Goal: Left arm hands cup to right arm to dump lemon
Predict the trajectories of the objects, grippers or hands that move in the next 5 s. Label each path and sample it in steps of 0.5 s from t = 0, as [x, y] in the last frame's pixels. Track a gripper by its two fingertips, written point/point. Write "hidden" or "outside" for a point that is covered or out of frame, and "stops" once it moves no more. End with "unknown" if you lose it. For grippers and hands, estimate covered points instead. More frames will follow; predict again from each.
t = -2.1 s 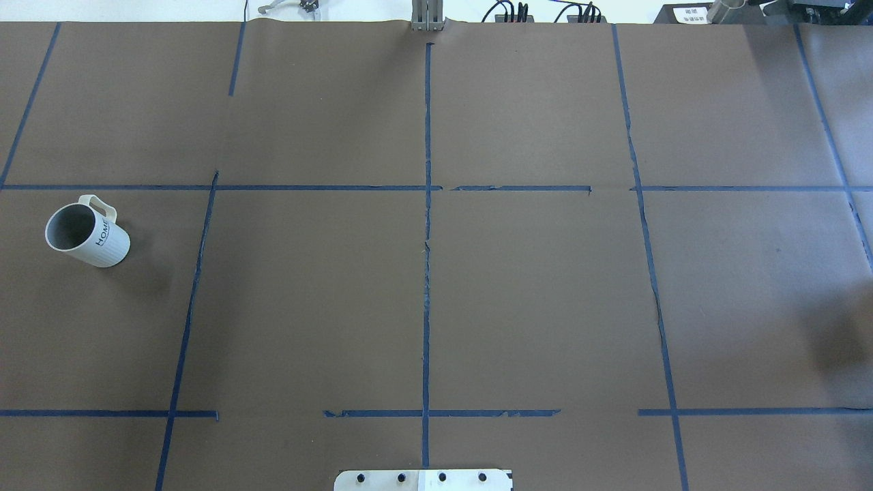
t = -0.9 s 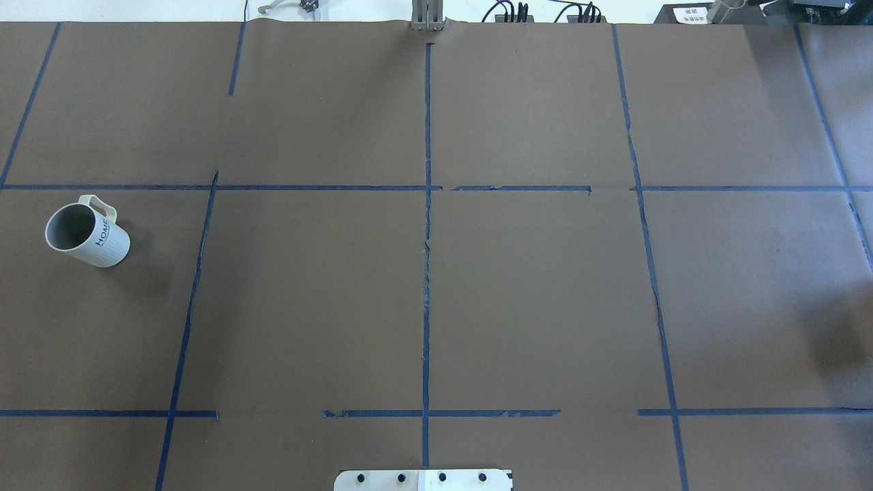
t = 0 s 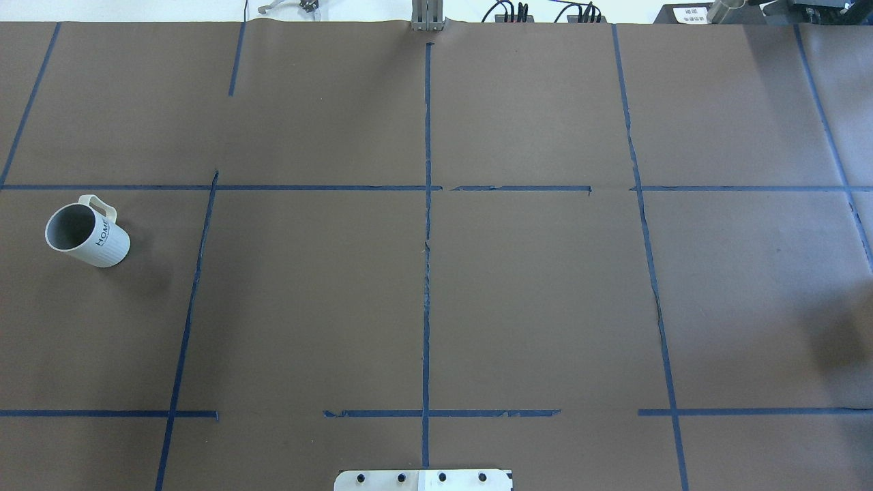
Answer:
white mug: [89, 233] [89, 233] [89, 233] [89, 233] [89, 233] [101, 222] [130, 196] [170, 174] [274, 177] [324, 187] [351, 192]
yellow-green lemon: hidden hidden hidden hidden hidden hidden hidden hidden hidden [331, 195] [350, 198]
robot's left gripper: outside outside outside/[49, 231] [9, 240]/[63, 238] [24, 234]/[70, 232] [57, 228]/[61, 228] [86, 199]/[88, 199] [156, 176]/[158, 176] [236, 184]/[238, 183] [293, 198]/[295, 197] [321, 186]/[323, 184]
robot's right gripper: outside outside outside outside outside outside outside [849, 204]/outside [725, 173]/[764, 162] [608, 164]/[653, 146] [489, 207]/[543, 184]

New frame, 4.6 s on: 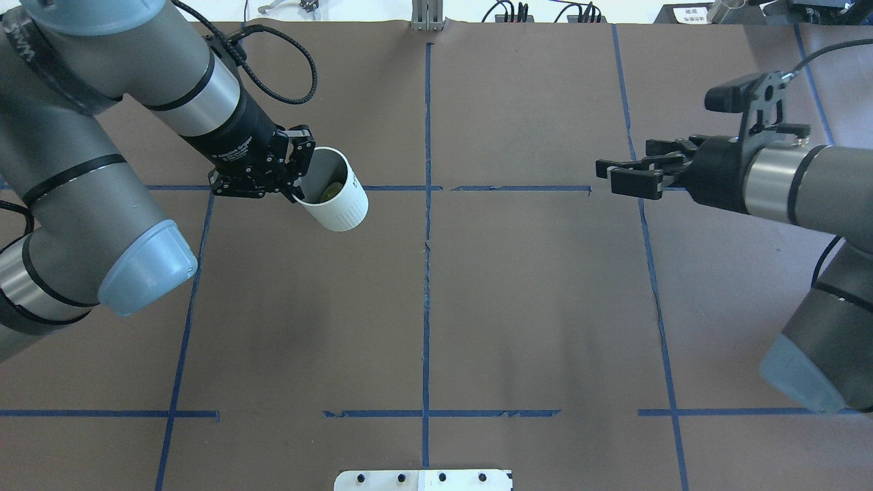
white mug: [331, 188] [354, 192] [376, 197] [397, 206] [414, 221] [421, 232] [425, 240] [428, 244] [428, 245] [429, 245] [462, 239]
yellow-green lemon: [331, 195] [353, 198] [375, 201] [396, 210] [413, 224] [419, 235] [424, 245] [427, 251] [429, 253] [432, 254] [465, 248]
robot's left gripper: [297, 196]/[299, 195] [323, 185]/[325, 184] [343, 195]/[345, 194] [367, 215]/[370, 214] [381, 227]/[384, 226] [388, 239]/[391, 238] [392, 248]/[395, 247] [395, 256]/[398, 254] [396, 258]/[400, 255] [375, 266]/[417, 241] [339, 254]/[407, 213]
robot's right gripper: [590, 166]/[636, 147] [474, 218]/[530, 194] [412, 261]/[473, 231] [400, 265]/[460, 235] [397, 263]/[458, 233] [393, 260]/[454, 231] [393, 260]/[454, 231] [394, 260]/[455, 231] [397, 262]/[456, 234] [402, 261]/[454, 235] [423, 253]/[476, 228]

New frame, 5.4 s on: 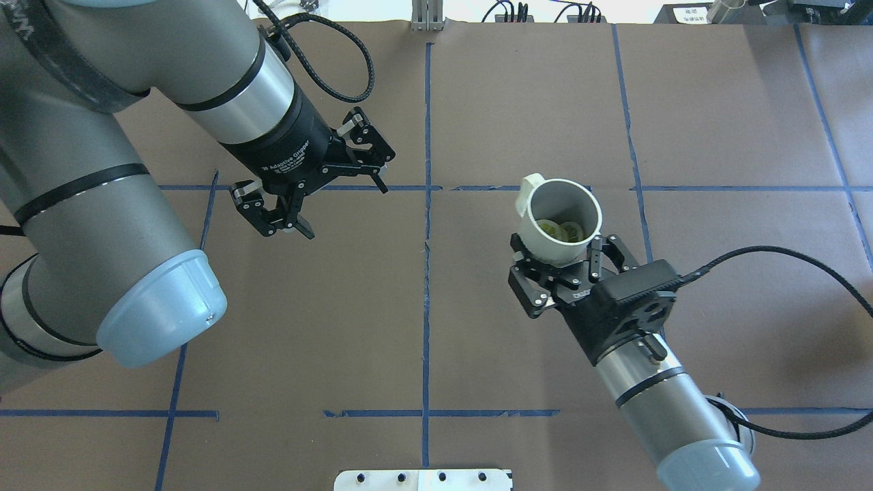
white mug: [558, 220] [672, 221] [809, 235] hidden hidden hidden hidden hidden hidden hidden hidden
robot's left gripper: [315, 232]/[381, 191] [304, 227]/[368, 187] [303, 226]/[366, 186] [304, 227]/[367, 187] [304, 228]/[367, 188] [305, 229]/[368, 189] [307, 229]/[371, 190] [309, 229]/[373, 189] [306, 220]/[370, 181] [303, 212]/[367, 173] [302, 207]/[365, 168]
robot's right gripper: [511, 235]/[565, 218] [649, 230]/[696, 221] [779, 232]/[815, 229] [870, 242]/outside outside outside outside outside outside outside outside

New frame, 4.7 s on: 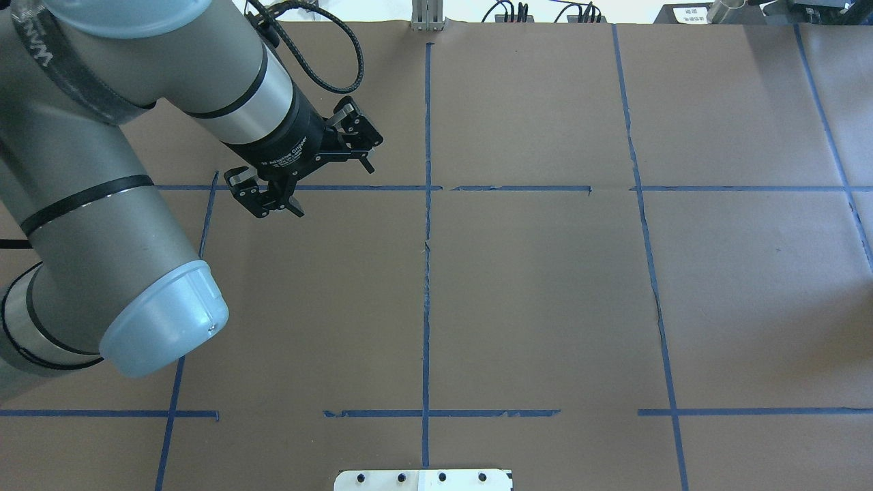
white mug: hidden hidden hidden hidden hidden [739, 240] [620, 201] [509, 185] [464, 203] [448, 212] [445, 214]
robot's left gripper: [302, 209]/[366, 170] [302, 207]/[365, 168] [301, 208]/[363, 168] [300, 208]/[362, 169] [298, 209]/[360, 170] [295, 208]/[358, 170] [267, 217]/[332, 183] [286, 211]/[352, 180] [332, 201]/[396, 170] [359, 211]/[422, 182] [379, 234]/[439, 209]
robot's right gripper: outside outside outside outside [796, 248]/[783, 268] [691, 226]/[703, 242] [552, 185]/[588, 198] [466, 188]/[515, 193] [427, 209]/[479, 211] [418, 212]/[470, 213] [417, 212]/[469, 212]

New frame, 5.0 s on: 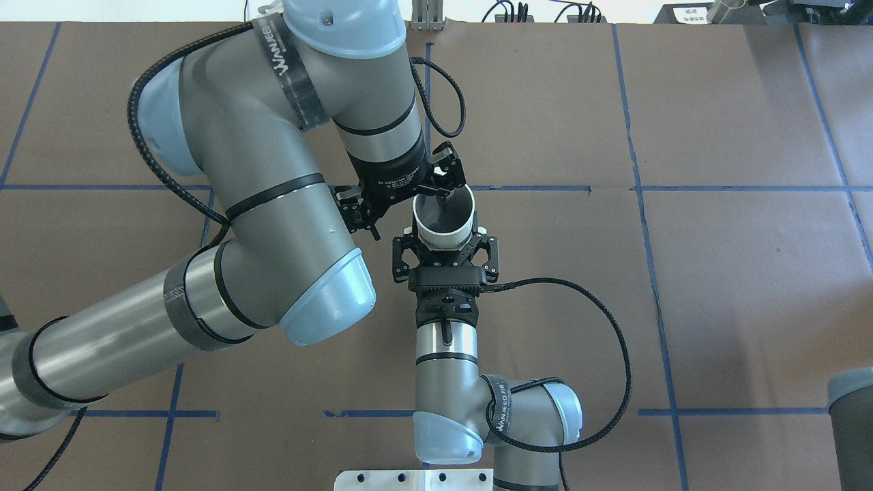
white mug: [445, 214] [446, 214] [447, 214] [449, 214] [449, 201] [444, 157] [439, 112] [332, 109] [213, 149] [107, 206] [53, 228]
robot's left gripper: [379, 234]/[439, 209] [389, 240]/[438, 220] [399, 234]/[438, 218] [412, 230]/[430, 222] [421, 224]/[425, 223] [422, 192]/[426, 191] [401, 124]/[404, 123] [313, 96]/[317, 94] [163, 153]/[166, 153] [68, 211]/[71, 211] [15, 230]/[18, 230]
robot's right gripper: [417, 212]/[469, 212] [419, 210]/[471, 211] [421, 211]/[473, 211] [421, 210]/[474, 210] [426, 213]/[485, 213] [452, 213]/[511, 210] [466, 212]/[525, 207] [484, 206]/[543, 196] [544, 183]/[600, 169] [634, 163]/[686, 148] [732, 175]/[781, 159]

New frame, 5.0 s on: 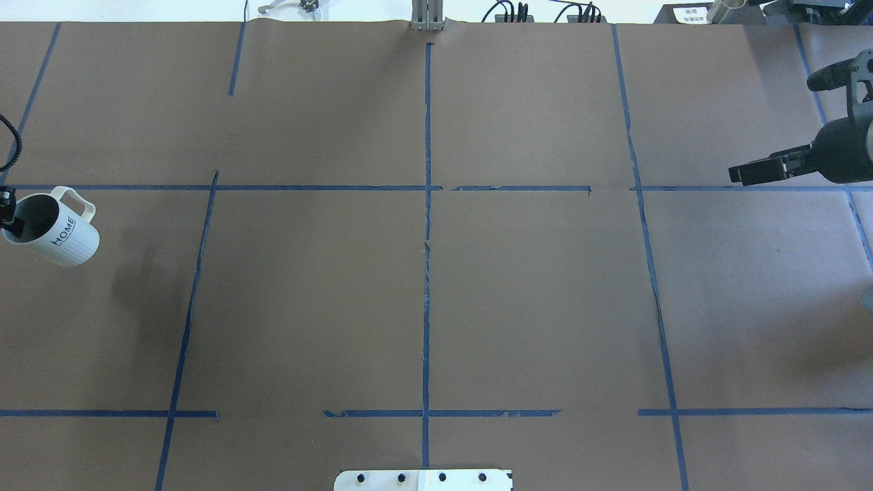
white mug: [53, 228] [44, 243] [59, 243] [68, 249] stops
robot's left gripper: [15, 230]/[18, 230] [2, 246]/[5, 246] [22, 247]/[25, 247] [32, 248]/[42, 246] outside/[24, 224] outside outside outside outside outside outside
robot's right gripper: [732, 175]/[781, 159] [772, 197]/[820, 180] [772, 194]/[819, 178] [767, 188]/[814, 172] [772, 184]/[820, 167] [829, 180]/outside outside outside outside outside outside

